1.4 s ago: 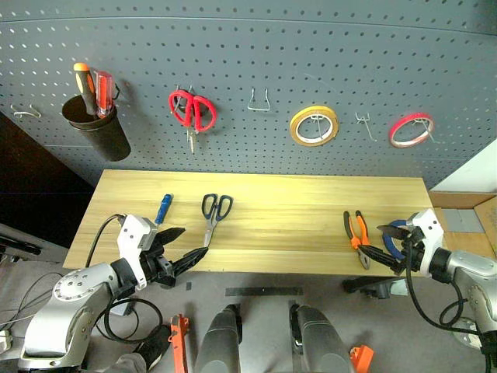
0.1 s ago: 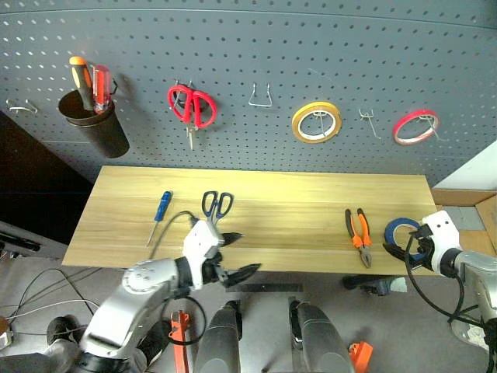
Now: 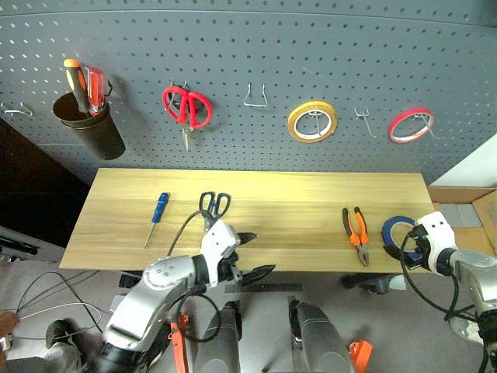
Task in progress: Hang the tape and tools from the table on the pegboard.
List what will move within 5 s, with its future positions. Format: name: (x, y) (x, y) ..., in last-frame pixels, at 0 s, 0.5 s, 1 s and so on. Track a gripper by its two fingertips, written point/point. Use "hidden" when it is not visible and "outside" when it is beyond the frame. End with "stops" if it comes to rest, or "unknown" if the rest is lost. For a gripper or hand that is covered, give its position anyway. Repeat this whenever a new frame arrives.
blue tape roll: (402, 237) (407, 224) (412, 210) (418, 180) (382, 147) (360, 133) (350, 127) (342, 123) stops
orange and black pliers: (356, 234) (356, 232) (355, 231) (352, 228) (350, 228) stops
blue screwdriver: (158, 215) (157, 216) (156, 216) (153, 218) (151, 219) stops
left gripper: (258, 235)/(276, 266) (264, 228)/(283, 258) (270, 221)/(290, 250) (263, 211)/(284, 239) (255, 195)/(279, 223) (254, 194)/(279, 222) (251, 199)/(275, 227) (248, 209)/(271, 237) (247, 218)/(269, 246) (246, 223)/(268, 251) (220, 204)/(245, 228)
right gripper: (384, 246)/(408, 232) (386, 232)/(406, 223) (389, 218)/(404, 214) (389, 190)/(401, 188) (355, 162)/(367, 158) (336, 150)/(348, 144) (336, 178)/(352, 171) (345, 232)/(367, 221) (343, 237)/(365, 226) (338, 229)/(359, 220) (342, 232)/(357, 222)

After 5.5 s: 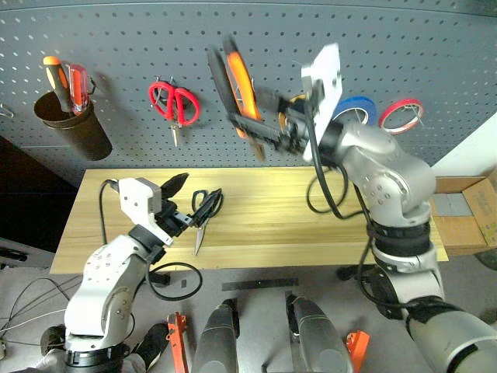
blue tape roll: (349, 119) (352, 117) (354, 116) stops
orange and black pliers: (236, 95) (225, 28) (233, 32) (238, 37) (241, 51) (248, 64) (239, 73) stops
blue-handled scissors: (205, 214) (205, 212) (206, 211) (206, 210) (206, 209) (206, 209) (206, 209) (204, 209) (208, 208) (208, 208) (207, 196)
left gripper: (189, 173)/(221, 190) (191, 179)/(225, 194) (193, 179)/(226, 194) (194, 180)/(228, 195) (194, 180)/(228, 196) (193, 180)/(228, 195) (169, 196)/(202, 204) (177, 205)/(208, 207) (185, 217)/(213, 219) (194, 220)/(209, 222) (199, 209)/(207, 211)
right gripper: (228, 117)/(255, 92) (201, 30)/(239, 9) (212, 33)/(248, 17) (219, 40)/(254, 25) (225, 60)/(256, 43) (220, 71)/(269, 51) (240, 139)/(277, 106) (254, 228)/(275, 196) (257, 207)/(279, 179) (260, 200)/(282, 172) (264, 197)/(287, 169)

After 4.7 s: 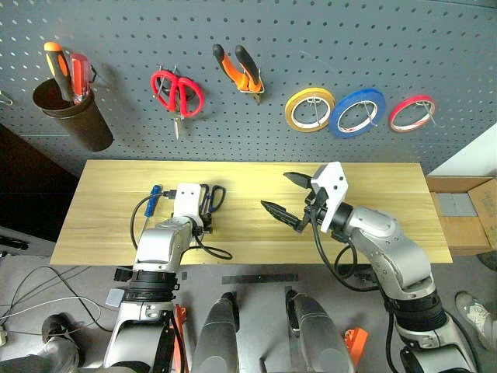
blue-handled scissors: (207, 208) (207, 188) (206, 167) (175, 124) (180, 122) (175, 117) (176, 114) (175, 110) (184, 107) (181, 107) (178, 107)
left gripper: (198, 220)/(206, 221) (200, 202)/(207, 204) (201, 185)/(209, 187) (174, 149)/(186, 152) (178, 145)/(190, 148) (174, 141)/(184, 144) (167, 141)/(181, 143) (129, 167)/(164, 166) (131, 199)/(159, 202) (139, 202)/(158, 203) (147, 204)/(158, 205)
right gripper: (261, 201)/(283, 173) (266, 194)/(289, 167) (271, 186)/(294, 160) (265, 168)/(290, 138) (263, 168)/(288, 138) (264, 168)/(288, 139) (262, 172)/(286, 143) (258, 185)/(282, 155) (248, 214)/(265, 182) stops

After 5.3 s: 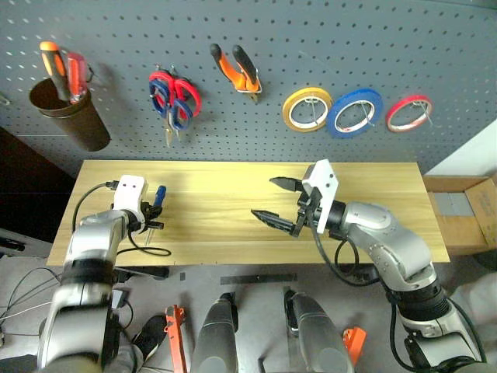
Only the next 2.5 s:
blue screwdriver: (156, 209) (94, 114) (52, 43) (35, 27) (38, 56) (41, 85)
left gripper: (153, 206)/(161, 207) (93, 126)/(103, 128) (44, 38)/(58, 39) (20, 8)/(43, 9) (17, 30)/(54, 31) (14, 51)/(65, 52)
right gripper: (251, 211)/(269, 180) (236, 174)/(258, 138) (235, 169)/(257, 132) (234, 171)/(256, 134) (235, 175)/(256, 137) (235, 178)/(256, 141)

